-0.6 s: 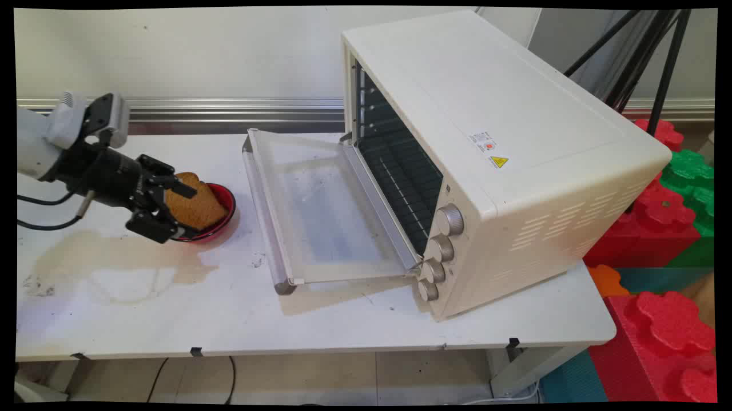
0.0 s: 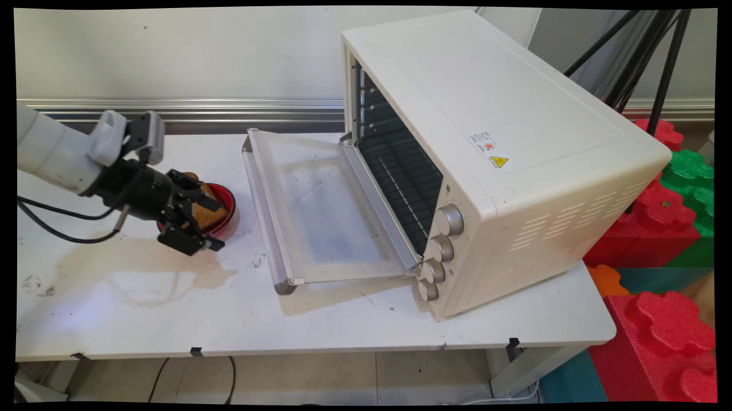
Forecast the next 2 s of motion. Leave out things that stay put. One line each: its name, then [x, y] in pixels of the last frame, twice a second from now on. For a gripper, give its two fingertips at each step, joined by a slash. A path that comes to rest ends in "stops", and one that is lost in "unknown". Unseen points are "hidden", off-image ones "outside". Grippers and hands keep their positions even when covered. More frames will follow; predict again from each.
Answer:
glass oven door: [324, 209] [324, 209] [324, 209] [325, 205] [328, 193]
black robot gripper: [221, 205]/[222, 245] [239, 218]/[242, 245] [258, 230]/[258, 237] [274, 222]/[274, 228] [289, 205]/[289, 211]

